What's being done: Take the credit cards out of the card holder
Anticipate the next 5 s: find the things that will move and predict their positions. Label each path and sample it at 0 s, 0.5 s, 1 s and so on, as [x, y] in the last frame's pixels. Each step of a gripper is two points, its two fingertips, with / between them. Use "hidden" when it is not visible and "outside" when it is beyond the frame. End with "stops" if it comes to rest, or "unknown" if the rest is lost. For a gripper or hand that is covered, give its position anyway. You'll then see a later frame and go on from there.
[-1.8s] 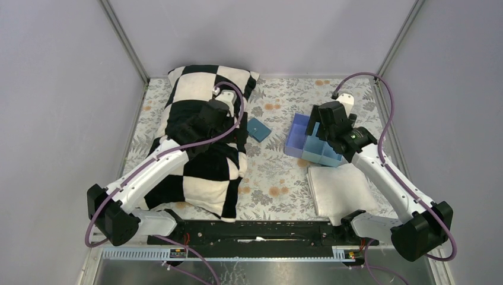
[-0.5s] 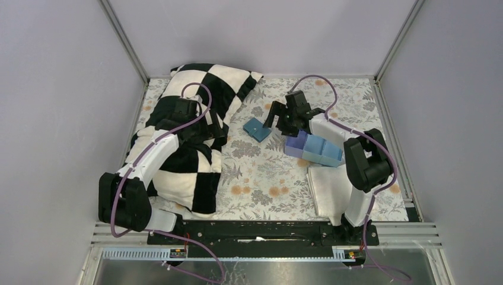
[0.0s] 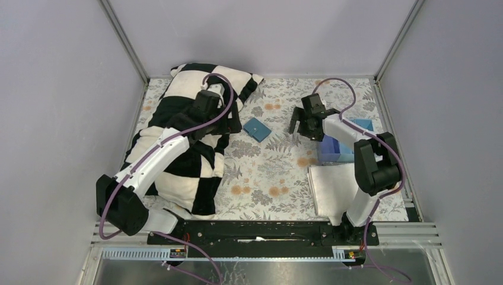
blue card holder: [257, 129] [257, 129] [256, 130] [264, 145] [273, 160] [272, 160] [271, 160] [271, 161] [272, 159] [270, 160] [261, 159]
robot's left gripper: [219, 128]/[241, 126] [223, 136]/[244, 132] [223, 138]/[243, 133] [232, 142]/[251, 138] [255, 158]/[269, 158] [258, 161]/[270, 162] [267, 155]/[276, 157] [269, 156]/[271, 156] [266, 151]/[266, 151] [271, 142]/[271, 142] [247, 146]/[247, 146]
robot's right gripper: [290, 132]/[309, 137] [259, 126]/[276, 124] [257, 131]/[265, 129] [265, 140]/[265, 140] [277, 164]/[284, 167] [276, 162]/[281, 164] [277, 163]/[280, 165] [277, 163]/[280, 165] [278, 163]/[281, 165] [280, 151]/[291, 156] [279, 150]/[288, 154]

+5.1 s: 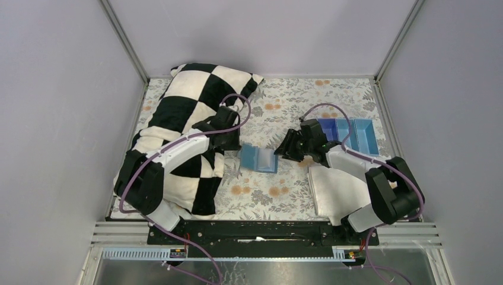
blue card holder: [259, 159] [262, 160] [269, 161] stops
robot's left gripper: [240, 148]/[240, 148] [250, 165]/[250, 165] [262, 165]/[262, 165] [244, 149]/[257, 151] [243, 139]/[255, 140] [262, 149]/[271, 148] [259, 161]/[266, 159] [260, 160]/[267, 159] [257, 160]/[265, 159] [254, 167]/[262, 166] [255, 166]/[264, 165]
robot's right gripper: [274, 153]/[282, 156] [266, 159]/[272, 162] [268, 162]/[269, 163] [260, 159]/[264, 161] [251, 163]/[258, 165] [279, 147]/[287, 150] [280, 158]/[287, 161] [274, 157]/[280, 160] [276, 158]/[283, 160] [278, 157]/[285, 160] [274, 159]/[280, 162]

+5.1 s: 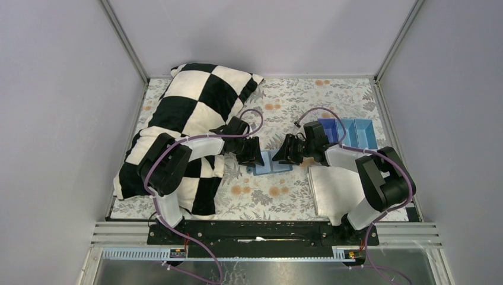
robot's left gripper: [256, 166]/[264, 165] [251, 161]/[261, 160] [251, 160]/[262, 159] [252, 160]/[262, 159] [250, 161]/[261, 160] [247, 163]/[258, 162] [247, 163]/[258, 163] [247, 163]/[258, 163] [249, 164]/[259, 163] [251, 159]/[262, 159] [241, 132]/[254, 130]
robot's right gripper: [273, 159]/[279, 161] [278, 156]/[285, 158] [275, 159]/[281, 161] [276, 161]/[281, 162] [279, 153]/[285, 155] [278, 158]/[283, 160] [279, 158]/[285, 160] [278, 159]/[284, 162] [276, 159]/[282, 162] [269, 158]/[274, 160] [254, 163]/[260, 165]

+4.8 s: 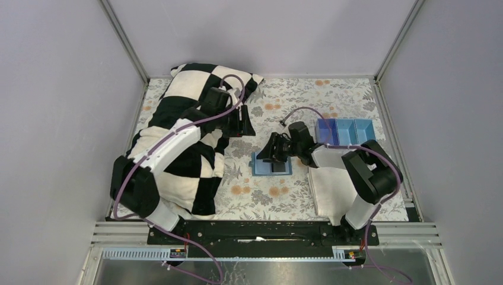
black credit card: [278, 163] [278, 163] [278, 163] [278, 163] [278, 163] [278, 163] [277, 163] [274, 163] [272, 162] [265, 160] [263, 158]
robot's left gripper: [243, 135]/[256, 134] [241, 142]/[254, 140] [268, 158]/[275, 157] [268, 164]/[274, 163] [268, 165]/[273, 164] [269, 165]/[272, 164] [269, 166]/[272, 165] [270, 165]/[270, 165] [268, 164]/[268, 164] [261, 161]/[261, 161] [259, 160]/[259, 160]
robot's right gripper: [257, 158]/[263, 160] [262, 156]/[268, 158] [278, 155]/[284, 158] [279, 159]/[284, 161] [279, 160]/[284, 162] [279, 160]/[284, 162] [279, 160]/[284, 162] [277, 161]/[281, 163] [277, 161]/[281, 163] [276, 161]/[281, 163] [274, 154]/[283, 158]

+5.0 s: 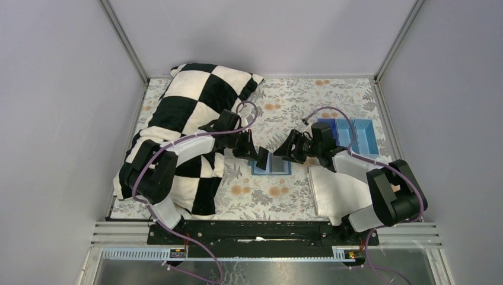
black credit card: [263, 158] [267, 150] [269, 149] [269, 147] hidden hidden hidden [329, 140] [329, 142] [327, 143] [323, 142]
robot's left gripper: [259, 159]/[259, 159] [263, 152]/[263, 152] [264, 150]/[264, 150] [256, 148]/[262, 147] [237, 127]/[247, 128] [237, 133]/[247, 133] [237, 135]/[247, 135] [237, 135]/[247, 136] [238, 136]/[248, 136] stops
robot's right gripper: [274, 154]/[282, 157] [268, 154]/[272, 159] [267, 151]/[267, 152] [269, 148]/[269, 148] [323, 125]/[323, 125] [335, 134]/[335, 134] [332, 132]/[332, 132] [330, 136]/[330, 136] [329, 137]/[331, 136] [324, 138]/[328, 137] [321, 129]/[326, 128]

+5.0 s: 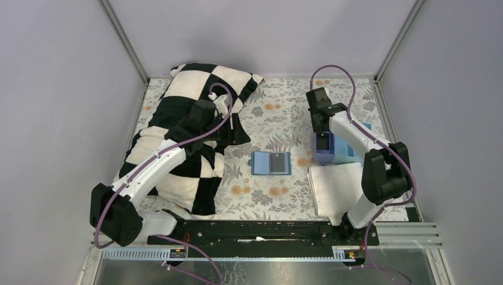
robot's left gripper: [241, 140]/[251, 140] [252, 160]/[262, 158] [251, 166]/[261, 163] [250, 168]/[260, 166] [251, 157]/[261, 156] [250, 154]/[260, 153] [256, 157]/[266, 156] [256, 161]/[267, 160] [248, 142]/[260, 141] [248, 156]/[260, 154] [257, 168]/[267, 166]
robot's right gripper: [321, 129]/[325, 128] [283, 148]/[288, 148] [278, 161]/[282, 161] [278, 163]/[283, 164] [276, 162]/[282, 163] [275, 161]/[281, 162] [277, 164]/[282, 165] [274, 161]/[279, 163] [267, 160]/[272, 162] [263, 156]/[270, 159] [270, 160]/[276, 163]

